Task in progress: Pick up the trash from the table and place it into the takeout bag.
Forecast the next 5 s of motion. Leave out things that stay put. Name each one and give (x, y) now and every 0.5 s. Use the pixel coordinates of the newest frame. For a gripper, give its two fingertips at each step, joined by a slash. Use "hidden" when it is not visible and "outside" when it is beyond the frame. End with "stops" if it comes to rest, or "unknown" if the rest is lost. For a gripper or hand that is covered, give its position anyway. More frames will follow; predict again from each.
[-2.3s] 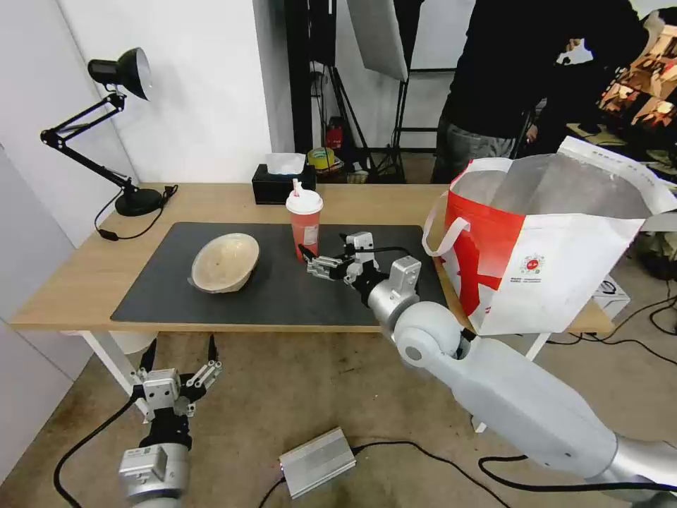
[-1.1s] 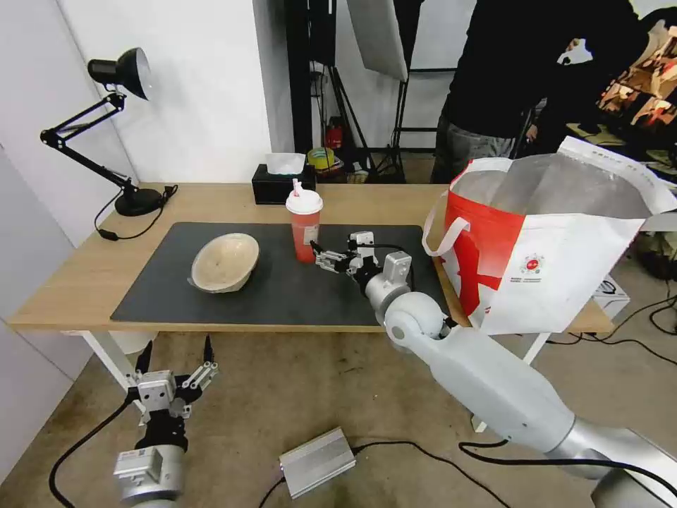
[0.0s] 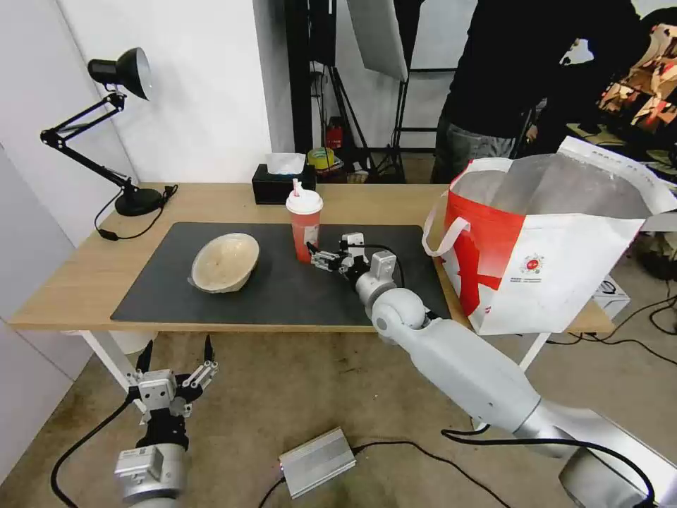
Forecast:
robot's right gripper: (343, 238)/(308, 244) (342, 239)/(307, 246) (337, 239)/(303, 246) (335, 239)/(301, 246) (334, 236)/(301, 243) (329, 235)/(295, 242) (324, 234)/(291, 242) (322, 235)/(290, 242) (324, 231)/(299, 236) (314, 232)/(303, 234) (311, 235)/(310, 235)

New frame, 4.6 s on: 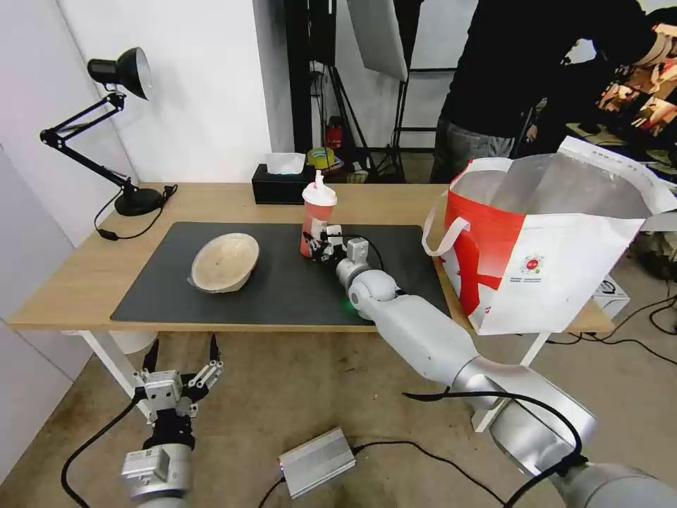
red drink cup with white lid: (316, 217) (315, 217) (315, 204) (318, 171) (320, 138) (350, 90) (401, 49) (459, 40) (509, 46) (523, 81) (532, 110)
robot's right gripper: (313, 232)/(305, 234) (312, 234)/(310, 235) (307, 228)/(305, 228) (307, 207)/(305, 208) (308, 171)/(306, 172) (335, 122)/(333, 123) (386, 80)/(384, 81) (451, 59)/(449, 60) (500, 70)/(498, 72) (512, 112)/(510, 114) (531, 136)/(529, 138)

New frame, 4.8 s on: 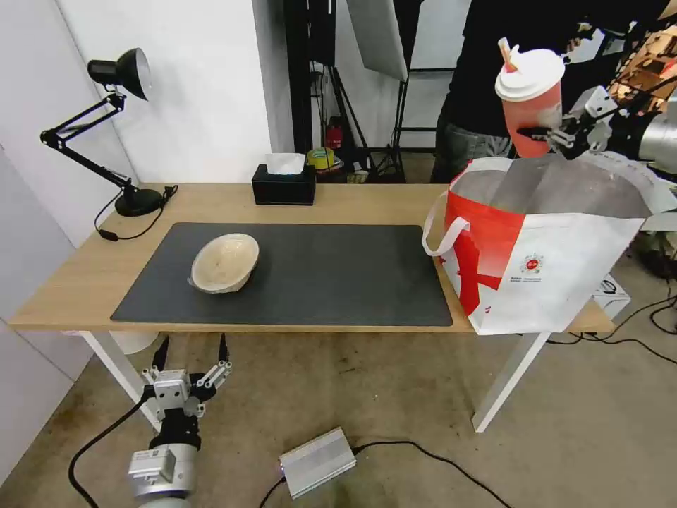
red drink cup with white lid: (531, 102) (534, 122) (536, 142) (541, 156) (529, 176) hidden hidden hidden hidden hidden hidden
robot's right gripper: (523, 129)/(522, 130) (534, 148)/(533, 150) (533, 166)/(532, 167) (538, 178)/(538, 180) (549, 177)/(543, 189) (560, 164)/(545, 199) (553, 151)/(538, 184) (522, 93)/(499, 126) (511, 62)/(483, 97) (511, 50)/(455, 75) (469, 118)/(415, 134)

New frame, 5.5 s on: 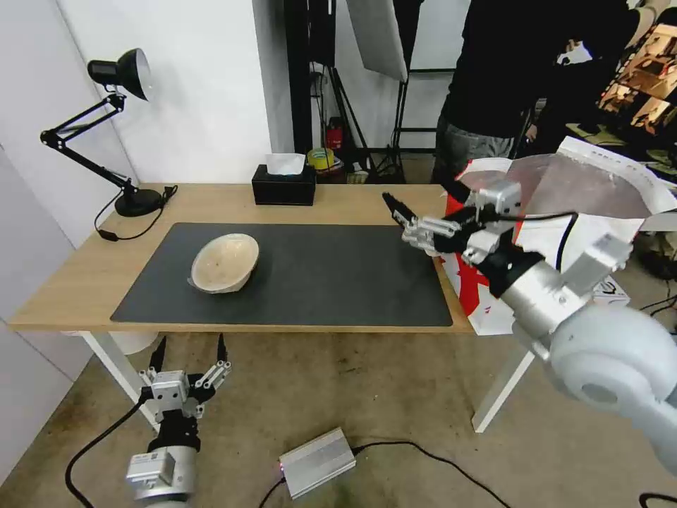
robot's right gripper: (436, 177)/(386, 196) (437, 228)/(387, 247) (450, 253)/(399, 270) (472, 275)/(417, 287) (471, 295)/(415, 306) (483, 300)/(425, 309) (514, 304)/(454, 309) (521, 317)/(461, 319) (516, 335)/(458, 336) (510, 345)/(454, 345) (509, 343)/(454, 343)

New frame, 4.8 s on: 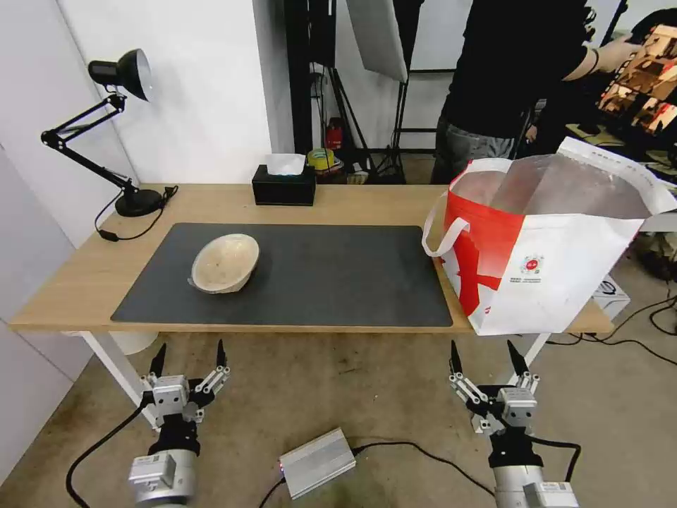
robot's left gripper: (163, 348)/(222, 342) (154, 341)/(216, 336) (150, 311)/(219, 318) (196, 293)/(255, 321) (204, 289)/(252, 322) (190, 285)/(233, 318) (177, 275)/(220, 307) (175, 271)/(215, 303) (171, 268)/(211, 300) (171, 263)/(210, 295) (177, 261)/(216, 293)
robot's right gripper: (509, 344)/(454, 344) (509, 339)/(454, 339) (504, 332)/(449, 333) (500, 330)/(445, 332) (497, 331)/(443, 333) (495, 330)/(442, 332) (495, 330)/(442, 332) (495, 329)/(442, 331) (492, 327)/(440, 329) stops

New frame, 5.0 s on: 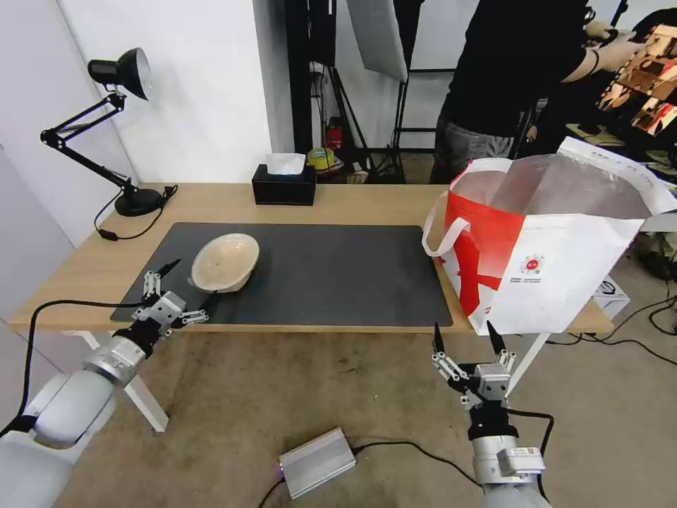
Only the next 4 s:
robot's left gripper: (177, 261)/(216, 293) (180, 261)/(219, 292) (189, 260)/(227, 292) (192, 263)/(230, 294) (195, 261)/(232, 292) (198, 262)/(233, 292) (201, 263)/(234, 293) (207, 266)/(228, 285) (215, 269)/(229, 281)

